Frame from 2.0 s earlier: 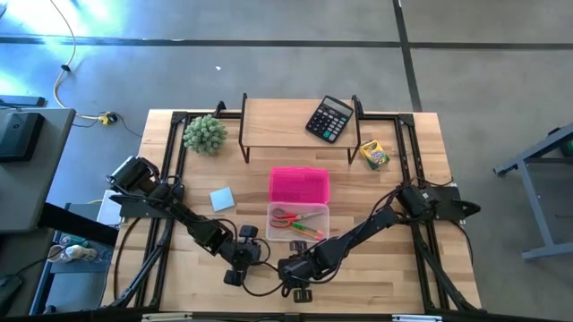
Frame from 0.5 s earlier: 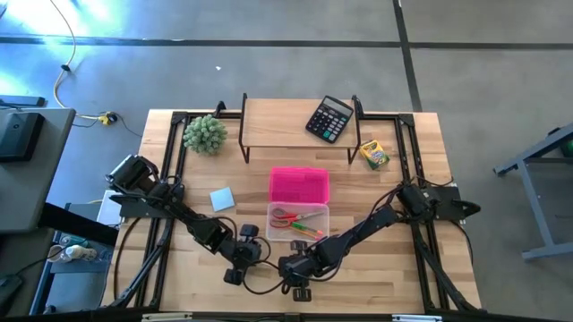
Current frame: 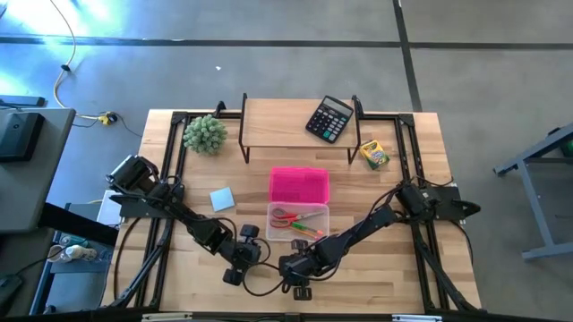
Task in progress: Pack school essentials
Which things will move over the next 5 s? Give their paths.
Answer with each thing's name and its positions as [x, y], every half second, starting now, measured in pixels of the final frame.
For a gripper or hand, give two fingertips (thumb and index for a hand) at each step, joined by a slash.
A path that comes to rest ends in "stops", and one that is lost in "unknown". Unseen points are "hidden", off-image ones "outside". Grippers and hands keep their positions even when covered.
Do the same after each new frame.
hand on the left: outside outside outside outside outside outside [468, 36]/[462, 40] [490, 108]/[484, 114] outside outside outside
robot's left gripper: [258, 262]/[258, 262] [258, 261]/[258, 262] [275, 253]/[275, 254] [288, 226]/[288, 227] [289, 223]/[289, 227] [278, 218]/[278, 225] [251, 206]/[251, 213] [235, 202]/[235, 210] [223, 192]/[225, 205] [209, 189]/[212, 202] [214, 190]/[218, 202]
robot's right gripper: [292, 279]/[292, 271] [293, 276]/[293, 269] [296, 255]/[297, 247] [303, 228]/[305, 220] [305, 221]/[307, 214] [306, 218]/[309, 211] [307, 204]/[310, 197] [308, 200]/[311, 193] stops

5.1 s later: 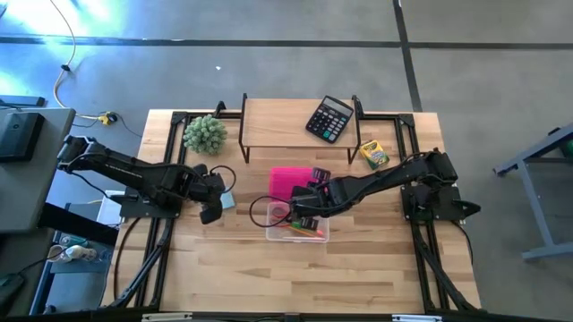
robot's left gripper: [216, 190]/[220, 203] [217, 189]/[221, 202] [217, 184]/[221, 195] [217, 183]/[221, 195] [222, 182]/[227, 193] [218, 187]/[224, 200] [217, 188]/[224, 208] stops

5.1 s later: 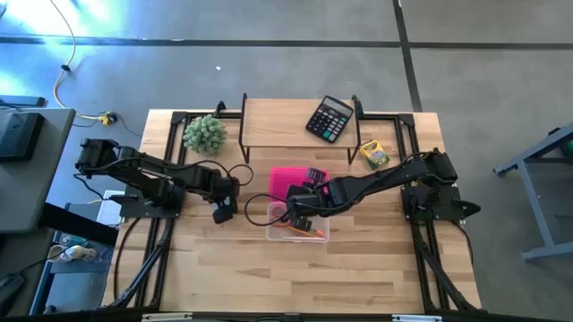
blue sticky note pad: [226, 201] [243, 209] [261, 217] [276, 221] [281, 223] stops
robot's left gripper: [224, 195]/[228, 210] [241, 199]/[243, 217] [262, 208]/[262, 227] [275, 212]/[275, 231] [283, 212]/[283, 231] [284, 209]/[283, 231] [286, 207]/[284, 230] [270, 207]/[268, 231] [258, 214]/[254, 238] [244, 206]/[240, 230] [237, 194]/[234, 218]
robot's right gripper: [296, 201]/[299, 193] [296, 201]/[298, 193] [295, 201]/[297, 194] [295, 201]/[297, 194] [295, 201]/[297, 194] [295, 201]/[297, 194] [295, 201]/[297, 194] [294, 201]/[296, 194] [292, 200]/[294, 193] [286, 201]/[289, 193] [283, 199]/[286, 192]

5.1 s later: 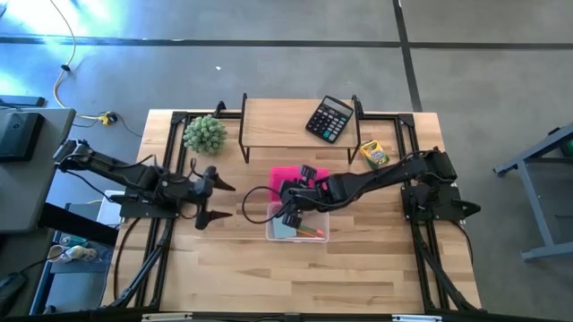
robot's left gripper: [236, 191]/[233, 215] [230, 180]/[230, 202] [229, 175]/[231, 197] [228, 169]/[232, 189] [228, 168]/[231, 190] [227, 166]/[232, 187] [223, 159]/[231, 178] stops
robot's right gripper: [284, 197]/[286, 190] [300, 176]/[303, 169] [324, 151]/[330, 145] [357, 142]/[364, 138] [374, 144]/[381, 143] [383, 146]/[390, 143] [382, 154]/[388, 152] [377, 161]/[382, 158] [376, 163]/[382, 160] [371, 164]/[389, 155] [372, 167]/[391, 158]

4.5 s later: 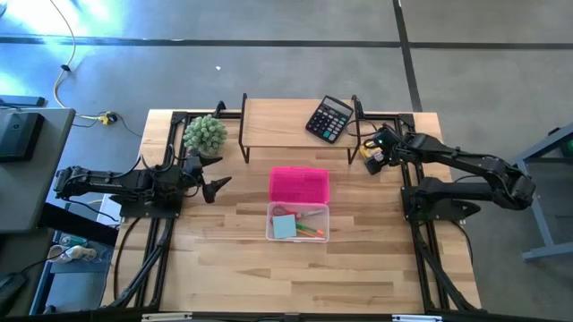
robot's right gripper: [371, 164]/[389, 155] [372, 167]/[391, 158] [371, 165]/[390, 155] [372, 161]/[392, 155] [366, 138]/[386, 134] [359, 137]/[378, 133] [350, 136]/[370, 132] [364, 144]/[385, 138] [371, 156]/[392, 149] [371, 162]/[390, 155] [370, 159]/[390, 154]

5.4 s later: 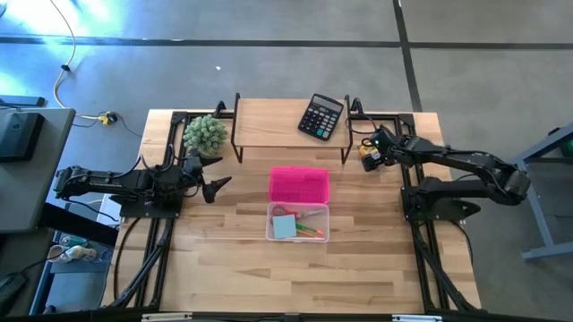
yellow crayon box: [372, 155] [372, 155] [372, 155] [372, 153] [375, 147] [373, 140] [371, 133] [348, 153] [316, 191] [299, 217] [301, 219]
robot's right gripper: [368, 161]/[388, 155] [368, 163]/[387, 156] [368, 166]/[386, 160] [370, 166]/[386, 161] [371, 161]/[387, 156] [372, 152]/[388, 148] [368, 146]/[382, 138] [345, 171]/[358, 158] [323, 207]/[331, 189] [313, 231]/[317, 212] [316, 236]/[319, 216]

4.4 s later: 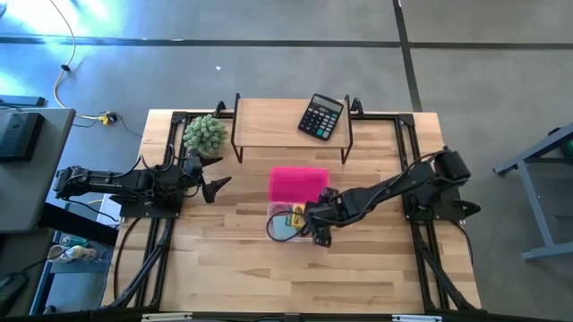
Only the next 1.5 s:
robot's right gripper: [314, 229]/[318, 210] [316, 236]/[319, 217] [315, 236]/[320, 213] [307, 213]/[318, 191]

